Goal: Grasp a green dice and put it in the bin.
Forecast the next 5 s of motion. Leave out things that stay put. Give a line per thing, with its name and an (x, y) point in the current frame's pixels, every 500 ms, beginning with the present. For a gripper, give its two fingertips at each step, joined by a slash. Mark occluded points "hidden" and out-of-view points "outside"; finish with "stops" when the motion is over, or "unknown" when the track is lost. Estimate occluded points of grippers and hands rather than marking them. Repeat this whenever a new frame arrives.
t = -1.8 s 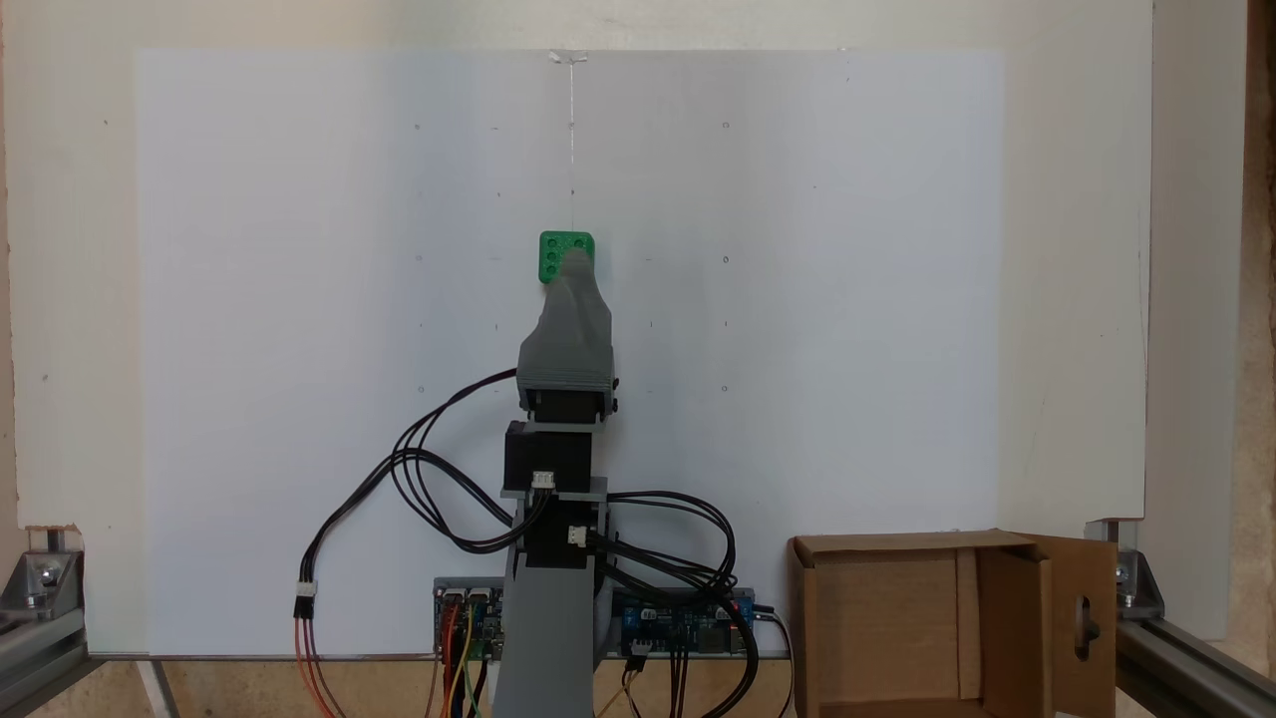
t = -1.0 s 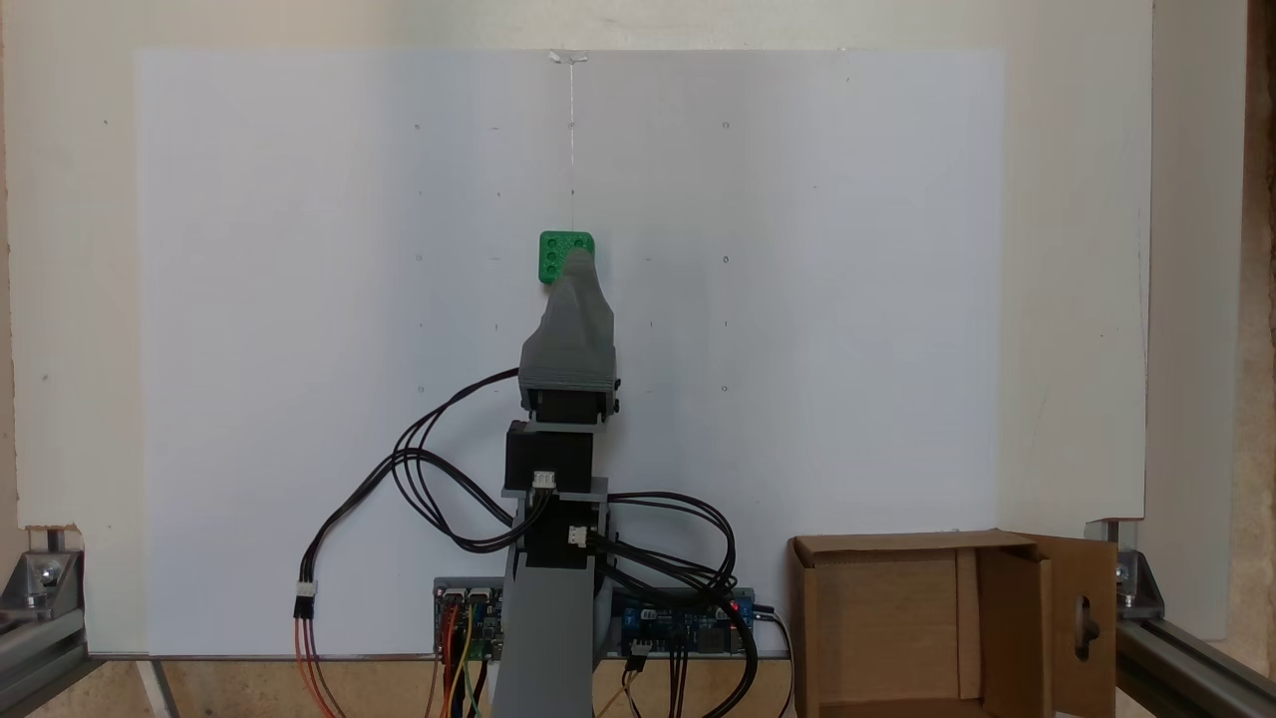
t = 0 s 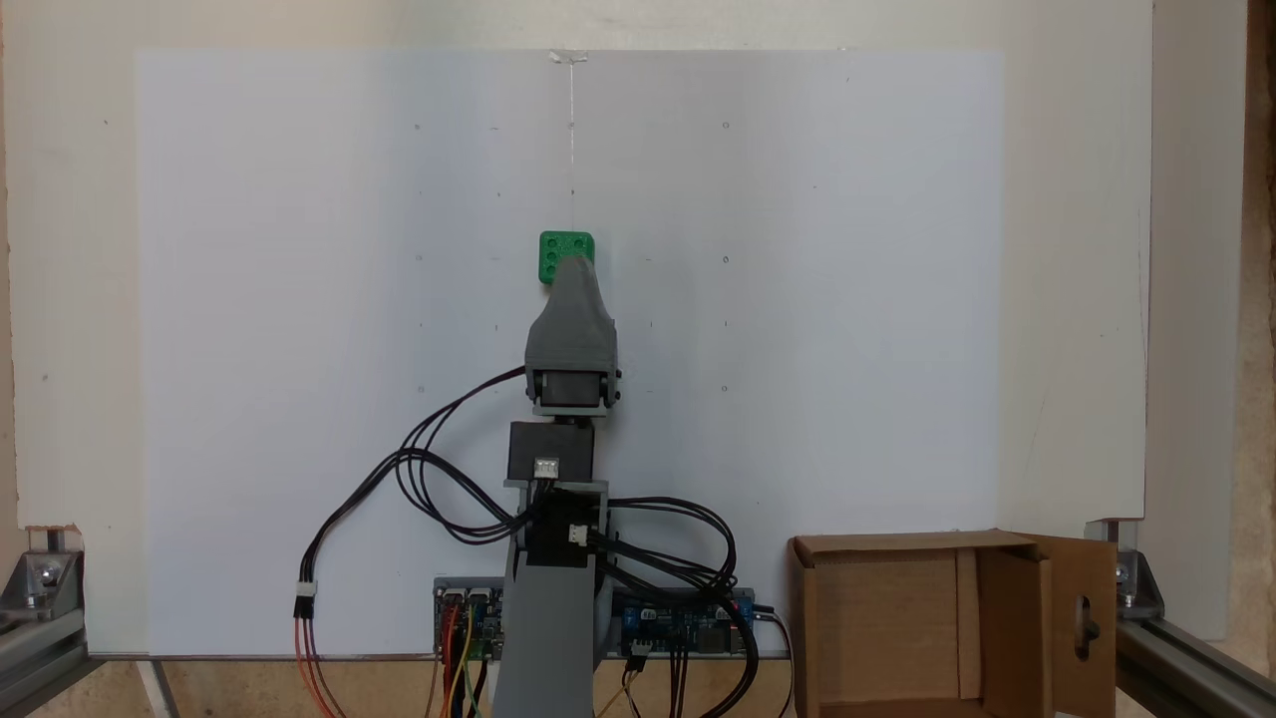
gripper: (566, 261)/(573, 265) (573, 213)/(578, 244) (575, 180)/(578, 235) (557, 254)/(559, 333) (567, 203)/(560, 288) (569, 201)/(561, 284) (569, 203)/(560, 288) (571, 192)/(561, 275) (571, 184)/(561, 269) (572, 197)/(562, 280) (574, 199)/(565, 279)

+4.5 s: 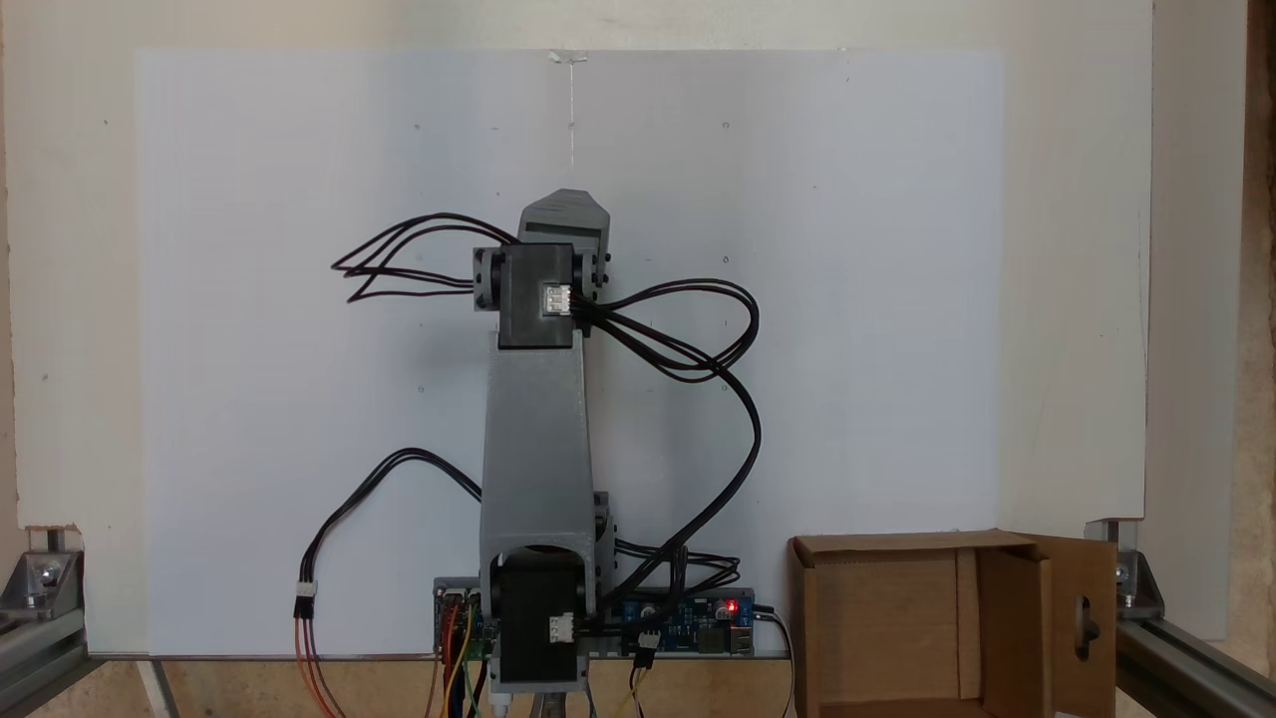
green dice: hidden hidden hidden hidden hidden hidden hidden hidden hidden (908, 566) (906, 617)
gripper: (572, 195)/(562, 279) (573, 197)/(564, 278) (574, 199)/(566, 277) (576, 197)/(567, 272) (577, 208)/(570, 267) (573, 231)/(569, 268) (581, 191)/(574, 233) (621, 218)/(608, 261) (879, 365)/(841, 393) (969, 612)/(924, 618) (987, 622)/(918, 631)

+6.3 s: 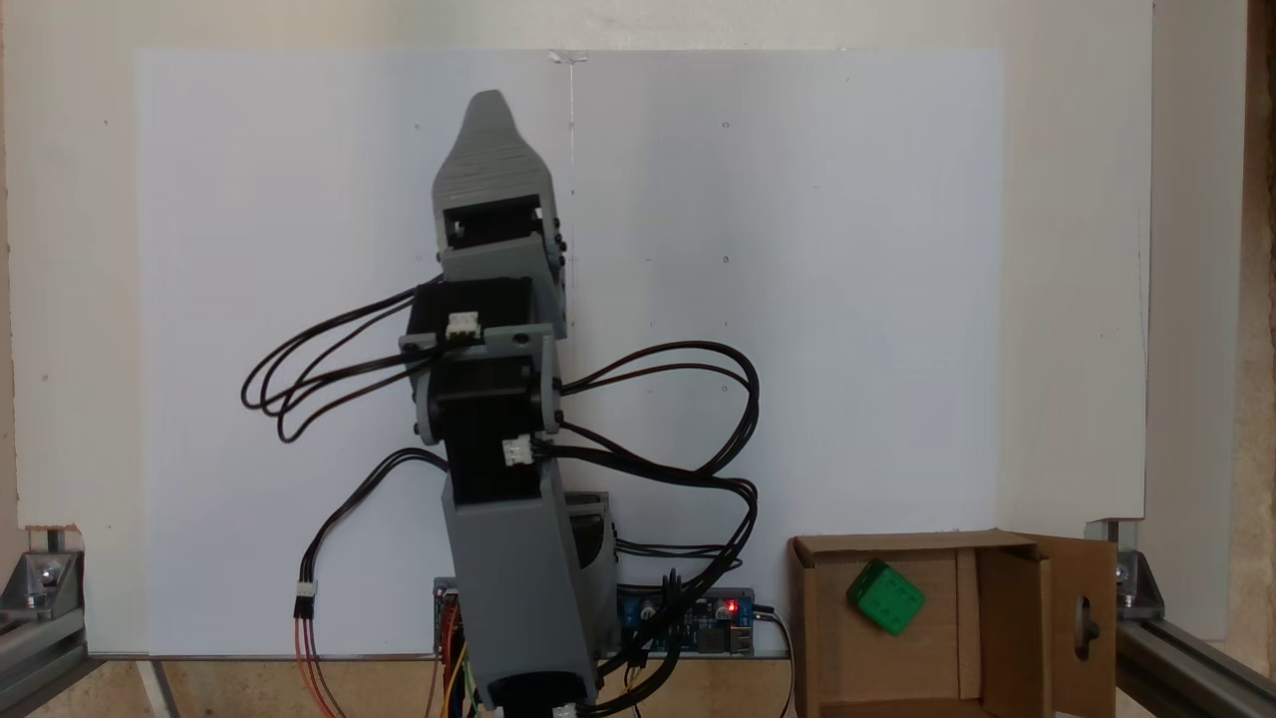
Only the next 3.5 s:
gripper: (488, 81)/(513, 171) (546, 156)/(551, 222) (555, 181)/(559, 219) (564, 211)/(567, 228) (589, 244)/(590, 252) (558, 262)/(562, 265) (550, 275)/(555, 272) (552, 276)/(556, 273)

